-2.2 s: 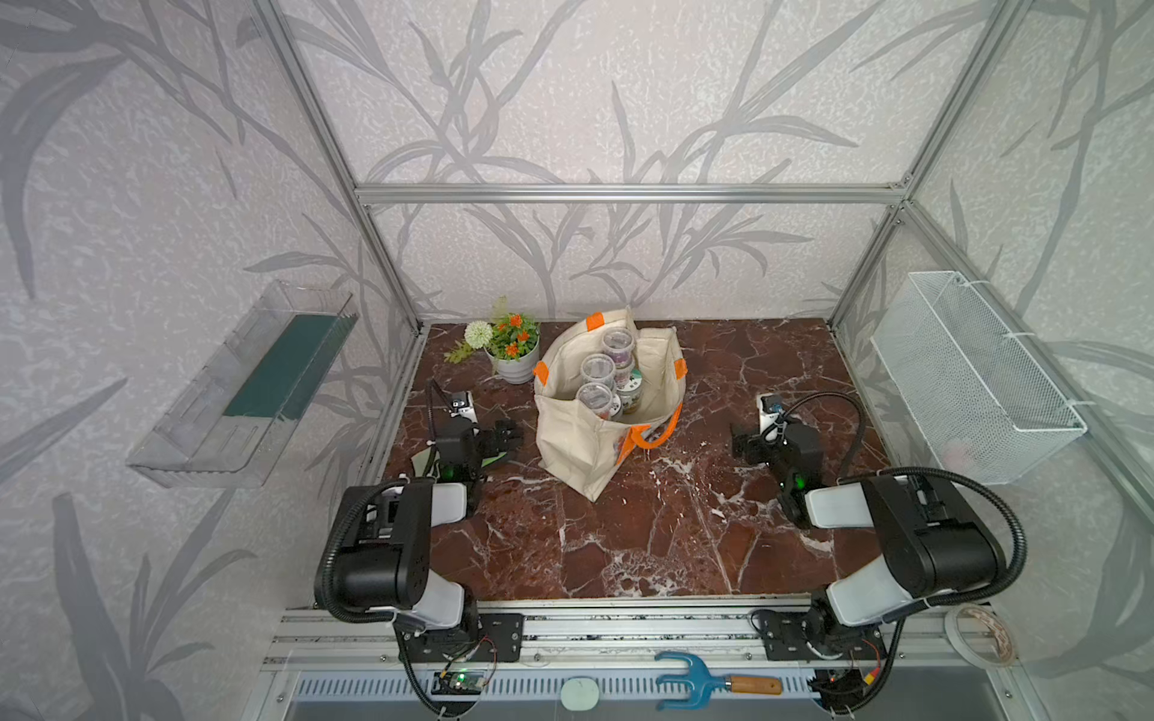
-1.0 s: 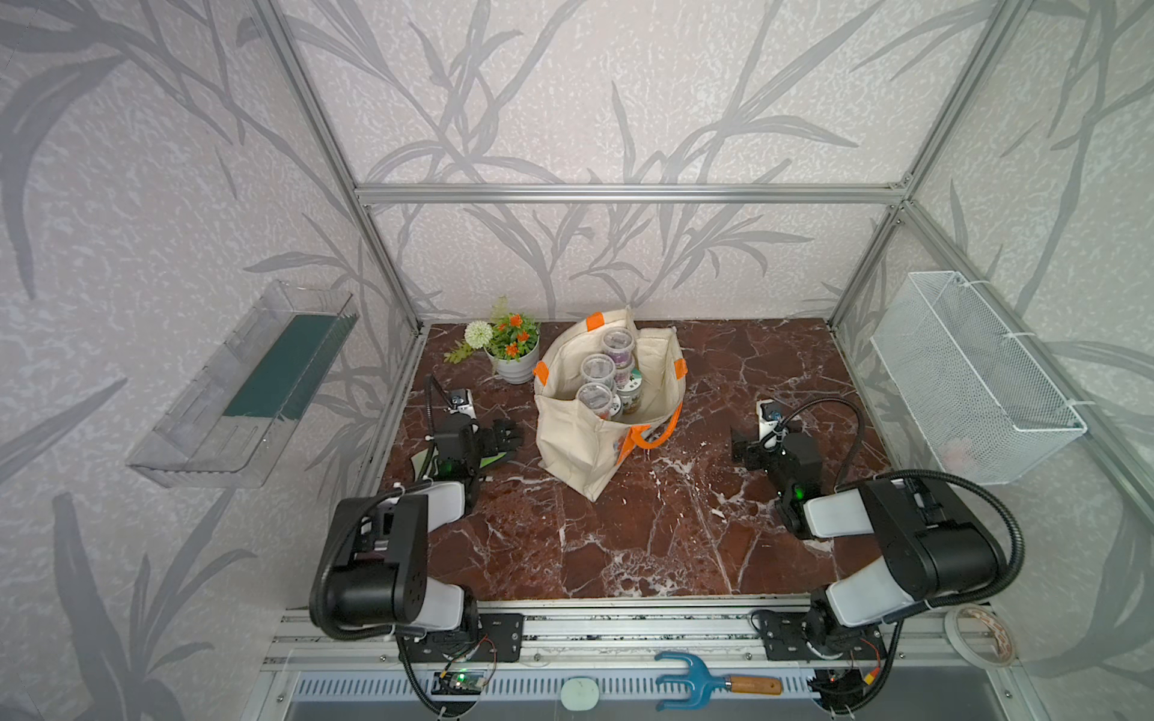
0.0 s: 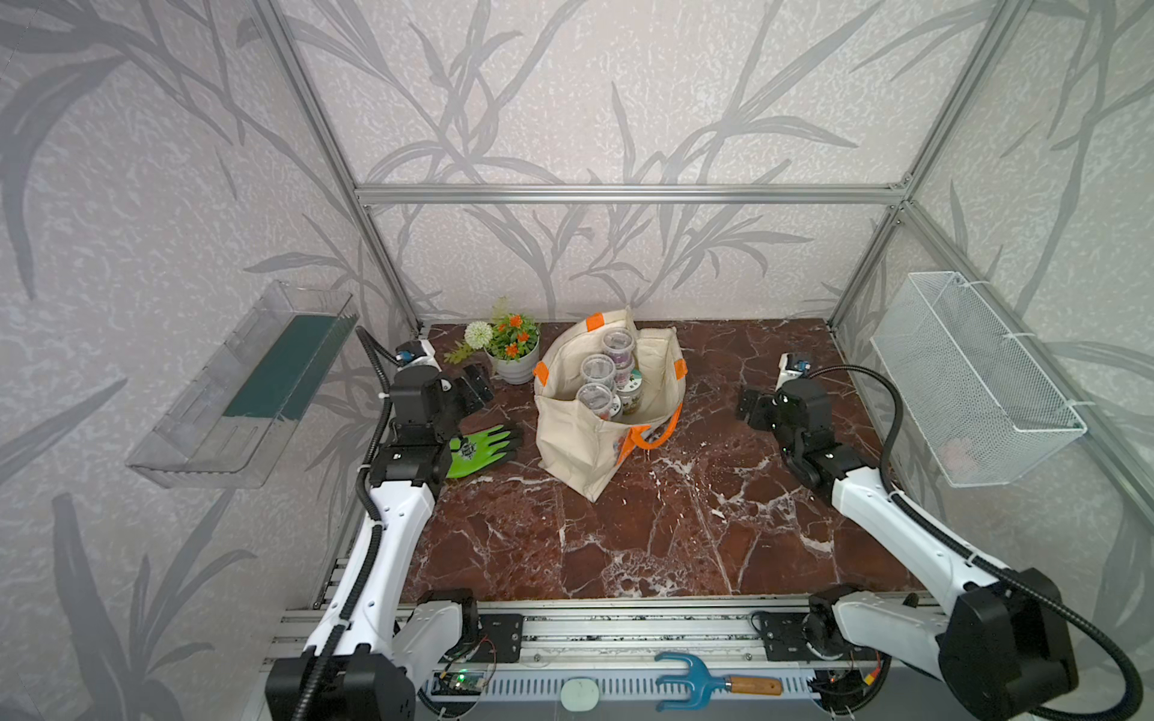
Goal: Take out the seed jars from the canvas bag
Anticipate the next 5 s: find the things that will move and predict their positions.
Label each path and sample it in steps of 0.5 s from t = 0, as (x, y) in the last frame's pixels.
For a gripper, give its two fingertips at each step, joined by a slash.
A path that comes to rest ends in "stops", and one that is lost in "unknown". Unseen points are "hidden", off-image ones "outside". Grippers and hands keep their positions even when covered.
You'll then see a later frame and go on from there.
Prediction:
robot's left gripper: (448, 385)/(483, 366) (509, 350)/(540, 345) (528, 354)/(556, 351) (528, 352)/(560, 347) (539, 364)/(559, 362) (556, 369)/(558, 369) stops
robot's right gripper: (737, 387)/(784, 394) (731, 393)/(776, 399) (729, 397)/(774, 403) (729, 389)/(775, 395) (697, 379)/(747, 375) (621, 377)/(664, 369) (605, 374)/(646, 369) (596, 350)/(636, 348) (596, 343)/(635, 342) stops

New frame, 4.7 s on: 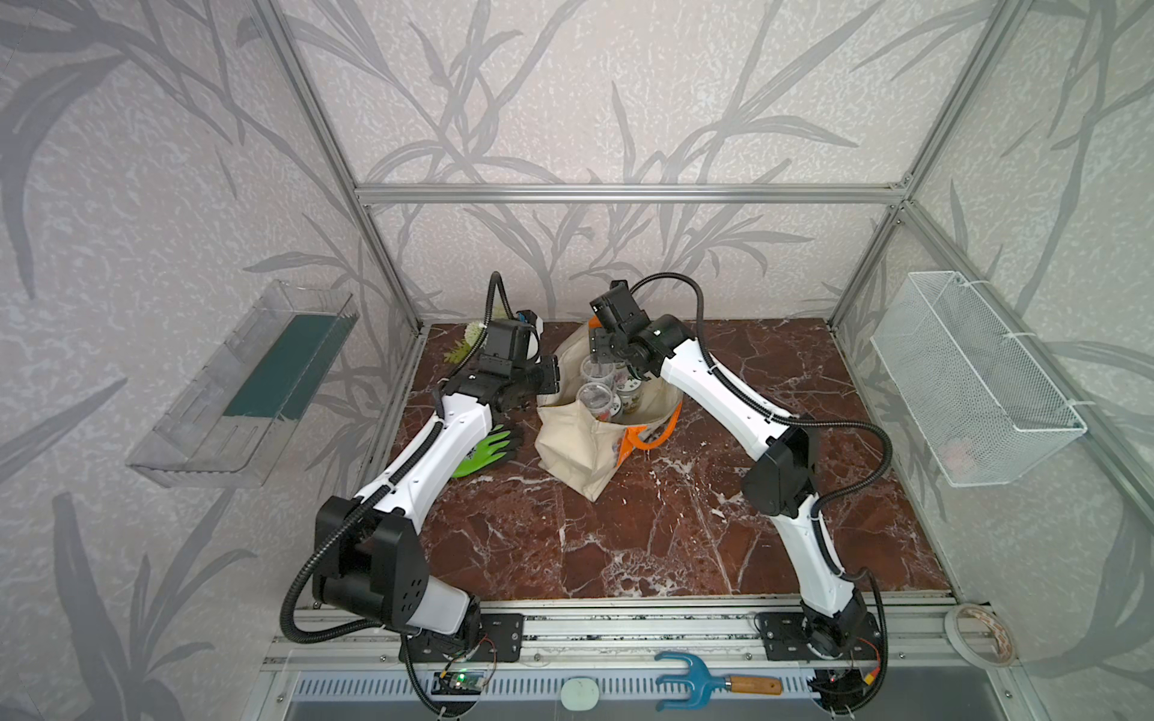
robot's right gripper: (597, 342)/(632, 340) (599, 340)/(630, 338) (597, 342)/(636, 339) (598, 344)/(638, 340) (594, 341)/(630, 339) (596, 343)/(627, 340) (604, 319)/(637, 315) (734, 357)/(768, 364) (704, 378)/(733, 384) (696, 391)/(724, 396) (695, 391)/(723, 397)

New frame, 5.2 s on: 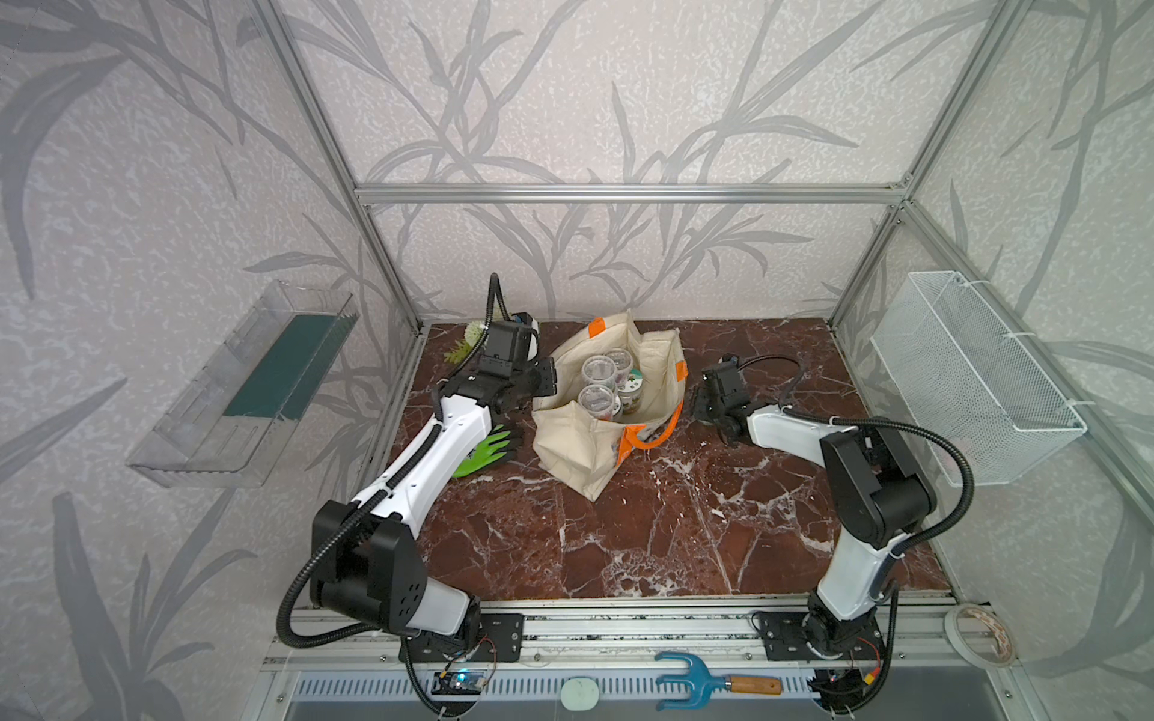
clear plastic seed jar: (599, 373) (597, 373) (597, 373) (597, 373) hidden hidden hidden hidden hidden hidden (761, 429)
robot's right gripper: (696, 398)/(724, 405) (715, 384)/(756, 398) (689, 365)/(741, 363) (606, 390)/(653, 375) (577, 383)/(622, 369) (572, 381)/(614, 368) (572, 376)/(610, 364) (575, 369)/(606, 360) (604, 332)/(639, 324) (744, 381)/(780, 386) (747, 410)/(779, 418)

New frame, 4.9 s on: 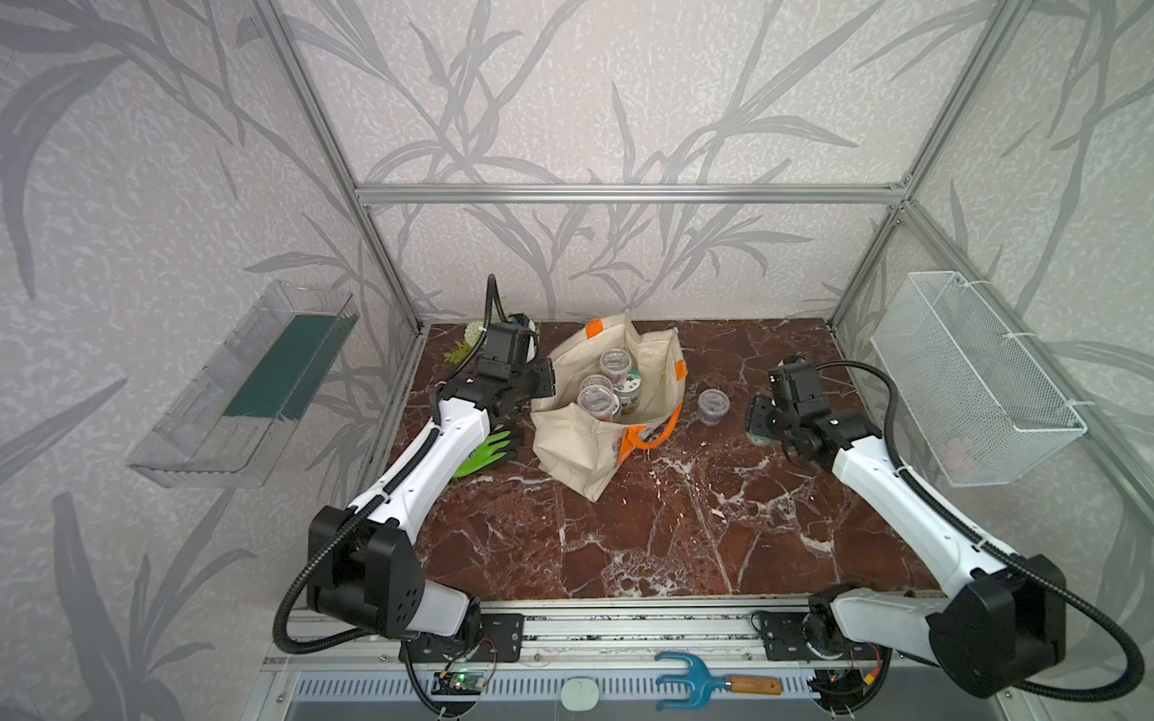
robot's right gripper: (748, 411)/(782, 419) (742, 404)/(772, 412) (738, 404)/(767, 414) (733, 400)/(772, 415) (749, 379)/(794, 397) (649, 380)/(699, 372) (587, 404)/(632, 390) (570, 398)/(614, 383) (570, 399)/(614, 383) (571, 398)/(615, 382) (563, 399)/(606, 383)

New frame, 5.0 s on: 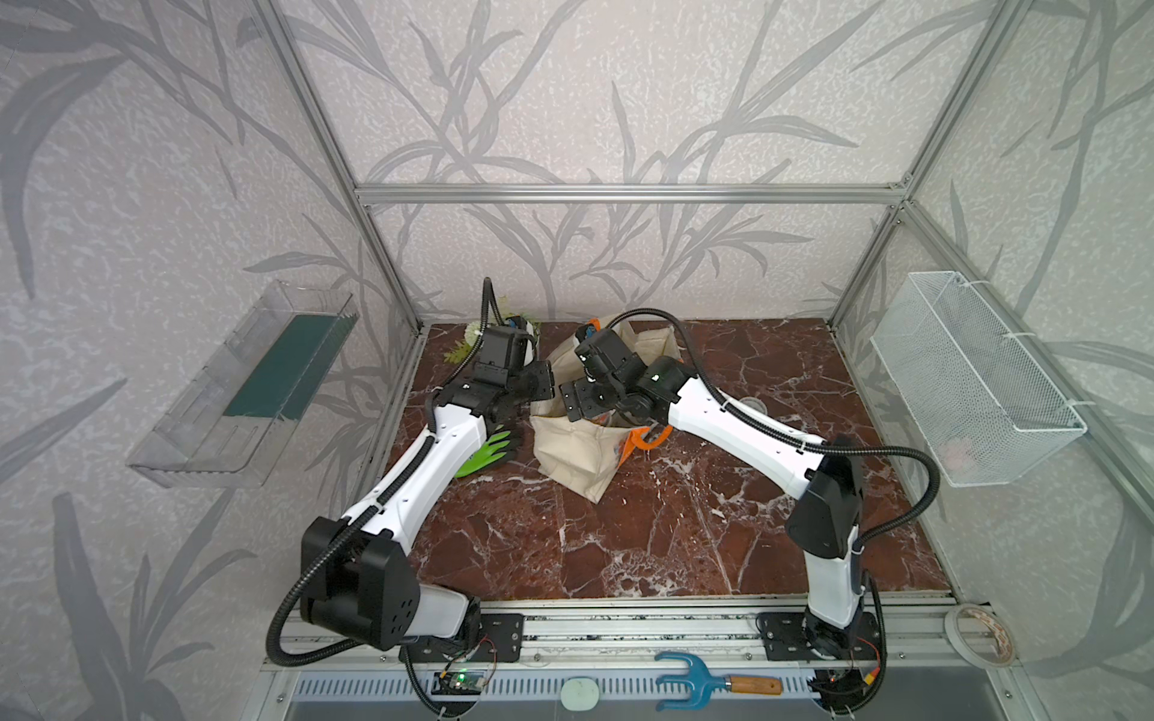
clear seed jar with reddish contents: hidden hidden hidden hidden (756, 443) (777, 448) (782, 445) (783, 444) (783, 443) (783, 443) hidden
robot's right gripper: (563, 399)/(606, 383) (567, 401)/(605, 387) (573, 396)/(604, 385) (640, 356)/(673, 351) (739, 416)/(772, 421) (766, 425)/(798, 437) (773, 421)/(803, 436) (773, 421)/(805, 439) (772, 397)/(816, 420) (684, 365)/(734, 364) (611, 406)/(656, 393)

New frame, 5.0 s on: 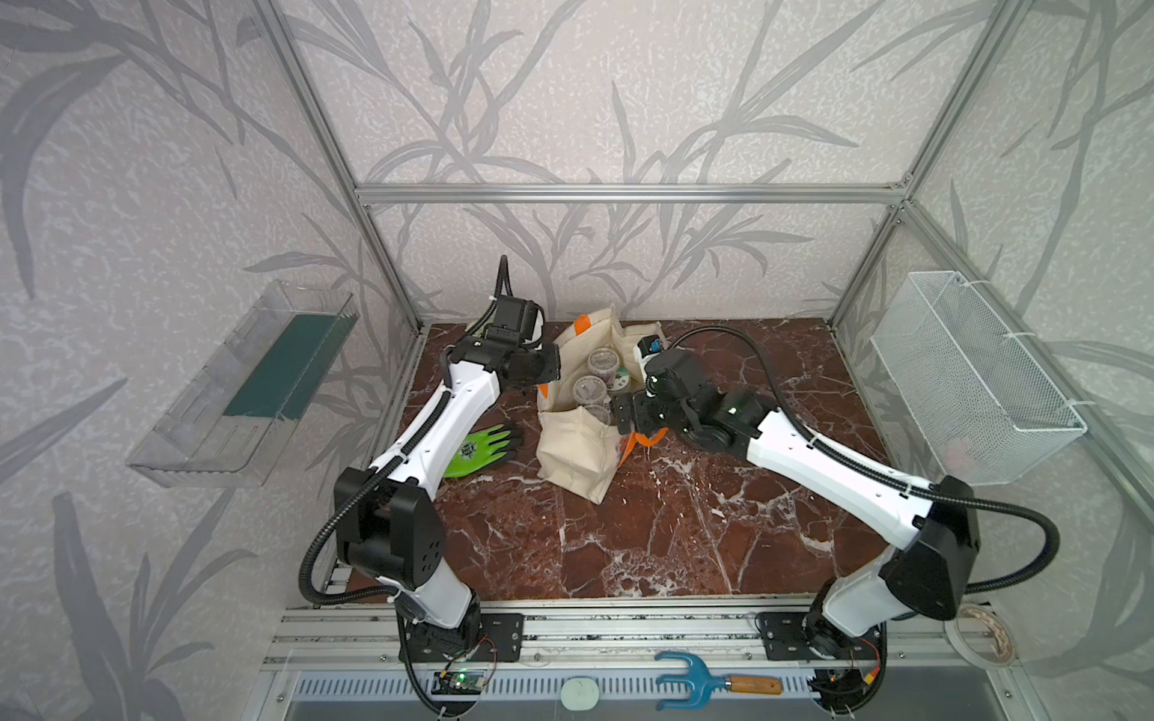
robot's right gripper: (611, 406)/(656, 393) (583, 437)/(627, 420) (592, 383)/(638, 376) (587, 392)/(631, 386) (597, 372)/(641, 372) (592, 366)/(635, 368) (593, 365)/(629, 367) (596, 366)/(625, 368) (606, 345)/(638, 346) (656, 362)/(690, 362) (725, 403)/(761, 408)

